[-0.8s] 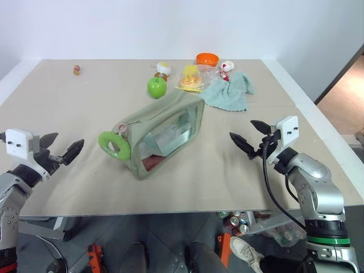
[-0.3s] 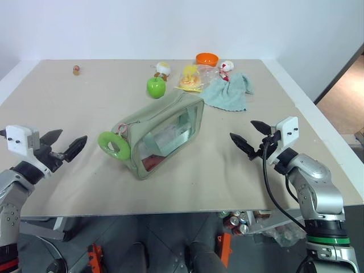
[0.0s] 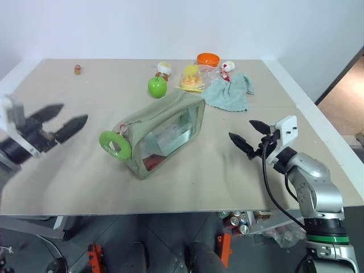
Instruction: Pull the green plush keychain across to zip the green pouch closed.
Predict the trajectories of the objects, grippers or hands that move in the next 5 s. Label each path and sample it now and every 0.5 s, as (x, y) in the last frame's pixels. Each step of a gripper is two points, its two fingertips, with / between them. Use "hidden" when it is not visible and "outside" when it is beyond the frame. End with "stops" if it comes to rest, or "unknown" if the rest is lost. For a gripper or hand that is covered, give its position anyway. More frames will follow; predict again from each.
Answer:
green zip pouch with clear window: (160, 132) (156, 134) (157, 133) (168, 125) (177, 127) (179, 132) stops
green plush ring keychain: (115, 145) (110, 147) (110, 146) (116, 129) (125, 116) (128, 116) (128, 116) (130, 113) (157, 95) (172, 95) (162, 107)
left gripper: (64, 104)/(88, 115) (121, 115)/(131, 137) (123, 115)/(136, 137) (124, 113)/(138, 135) (123, 109)/(138, 129) (111, 110)/(127, 122) (115, 113)/(125, 118) (125, 111)/(129, 114) (155, 88)/(157, 91) (172, 80)/(177, 92) (160, 91)/(171, 114)
right gripper: (249, 120)/(229, 133) (202, 72)/(192, 99) (197, 91)/(191, 104) (207, 100)/(202, 107) (218, 112)/(213, 119) (220, 120)/(215, 127) stops

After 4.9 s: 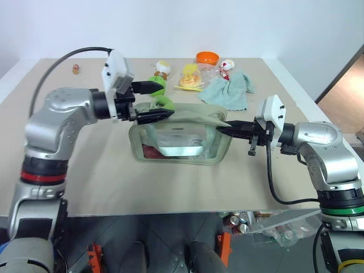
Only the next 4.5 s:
green zip pouch with clear window: (180, 133) (180, 133) (180, 133) (183, 133) (185, 134) (187, 131) (191, 124) (191, 122) (188, 125) (187, 126)
green plush ring keychain: (162, 107) (161, 107) (161, 107) (163, 106) (166, 106) (187, 103) (240, 98) (271, 96) hidden hidden
left gripper: (164, 87)/(175, 111) (145, 107)/(158, 122) (137, 120)/(146, 127) (140, 120)/(147, 126) (144, 121)/(149, 124) (146, 119)/(150, 121) (148, 112)/(152, 114) (150, 110)/(153, 112) (139, 111)/(149, 115) (118, 106)/(139, 114)
right gripper: (221, 122)/(216, 128) (220, 121)/(214, 127) (216, 119)/(210, 125) (195, 113)/(190, 120) (175, 107)/(171, 115) (188, 102)/(184, 110) (239, 95)/(235, 102) (252, 107)/(249, 113) (238, 124)/(228, 130) (266, 109)/(243, 122)

